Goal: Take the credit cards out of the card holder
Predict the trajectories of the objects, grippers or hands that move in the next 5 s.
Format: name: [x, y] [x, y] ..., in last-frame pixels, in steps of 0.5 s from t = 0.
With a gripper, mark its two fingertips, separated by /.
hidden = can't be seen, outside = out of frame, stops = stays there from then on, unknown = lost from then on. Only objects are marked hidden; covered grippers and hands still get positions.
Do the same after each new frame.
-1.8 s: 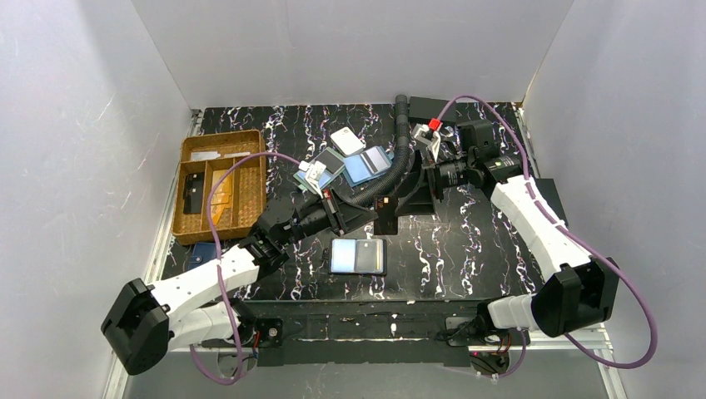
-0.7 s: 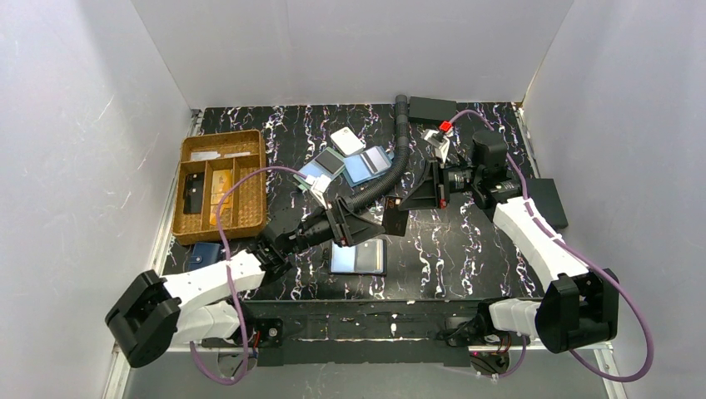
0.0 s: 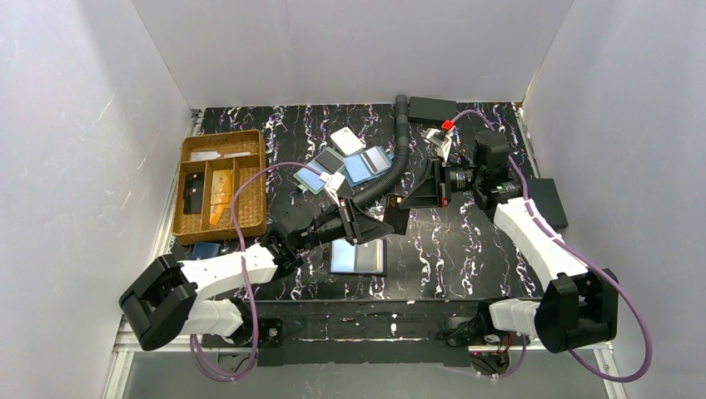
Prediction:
black credit card with chip: [396, 215] [355, 204] [297, 183] [243, 181] [200, 187] [193, 194] stops
left gripper: [394, 227]/[393, 230] [352, 218]/[351, 221] [293, 196]/[292, 199] [244, 192]/[242, 196] [204, 196]/[201, 199] [198, 204]/[193, 206] [197, 206]/[190, 209] [214, 212]/[206, 216] [232, 218]/[224, 222] [249, 225]/[242, 229] [267, 231]/[260, 235]
right gripper: [400, 202]/[402, 206] [419, 185]/[417, 196] [436, 193]/[428, 207] [441, 203]/[433, 214] [443, 209]/[437, 217] [443, 209]/[437, 217] [442, 210]/[436, 218] [443, 212]/[437, 219] stops

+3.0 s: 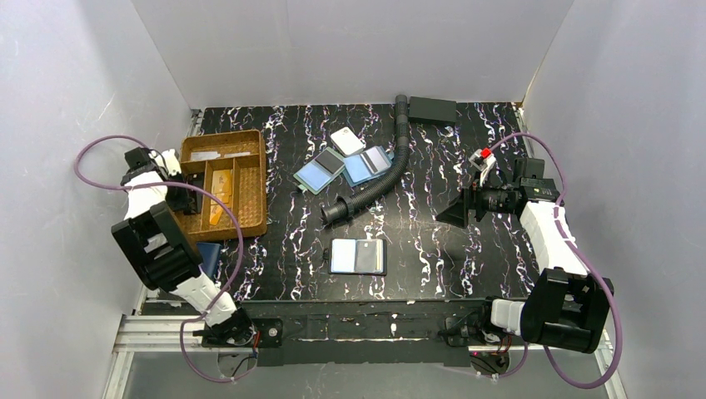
left gripper: [197, 206]/[190, 209] [215, 212]/[207, 216] [233, 219]/[225, 223] [250, 225]/[243, 229] [268, 231]/[261, 236] [286, 238]/[278, 242] [303, 244]/[296, 249] [321, 250]/[314, 255] [339, 257]/[332, 262] [356, 263]/[349, 268] [374, 269]/[367, 275]
right gripper: [442, 211]/[436, 218] [443, 212]/[437, 220] [444, 213]/[438, 221] [445, 215]/[439, 222] [445, 216]/[440, 223] [446, 218]/[440, 225] [447, 219]/[441, 226] [448, 221]/[442, 227] stops

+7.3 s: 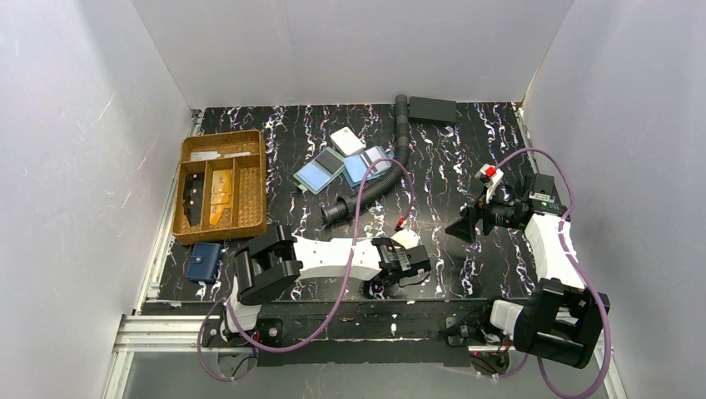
left gripper: [379, 280]/[371, 285] [373, 270]/[366, 276] [377, 275]/[369, 281] [377, 276]/[370, 283] [378, 277]/[370, 283] [370, 272]/[363, 279] [355, 263]/[349, 271] [343, 257]/[338, 267] [346, 251]/[334, 263] [343, 252]/[333, 260] [338, 252]/[332, 257]
right gripper: [450, 226]/[446, 231] [450, 226]/[446, 231] [450, 226]/[446, 231] [450, 226]/[446, 231] [450, 226]/[446, 231] [450, 226]/[446, 231] [450, 226]/[445, 232] [448, 228]/[444, 233] [442, 231]/[437, 236] [381, 239]/[384, 244] [357, 243]/[361, 247]

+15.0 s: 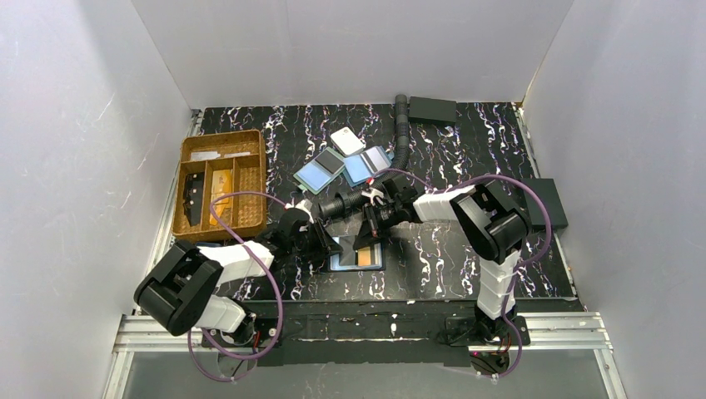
plain black credit card: [346, 251] [348, 252] [350, 253] [352, 254] [352, 254] [352, 254] [352, 254] [354, 254] [364, 249] [382, 234] [395, 222]
left gripper: [342, 249]/[336, 255] [344, 249]/[337, 255] [345, 249]/[337, 255] [347, 250]/[338, 256] [349, 252]/[340, 257] [351, 252]/[343, 256] [348, 253]/[340, 257] [342, 254]/[336, 258] [336, 253]/[332, 259] [337, 240]/[330, 248] [339, 228]/[328, 237]
right gripper: [353, 247]/[356, 250] [355, 247]/[358, 251] [357, 248]/[360, 251] [359, 248]/[362, 251] [359, 248]/[362, 251] [360, 248]/[362, 251] [359, 248]/[362, 252] [360, 248]/[363, 251] [369, 241]/[371, 245] [387, 227]/[390, 230] [400, 216]/[404, 219]

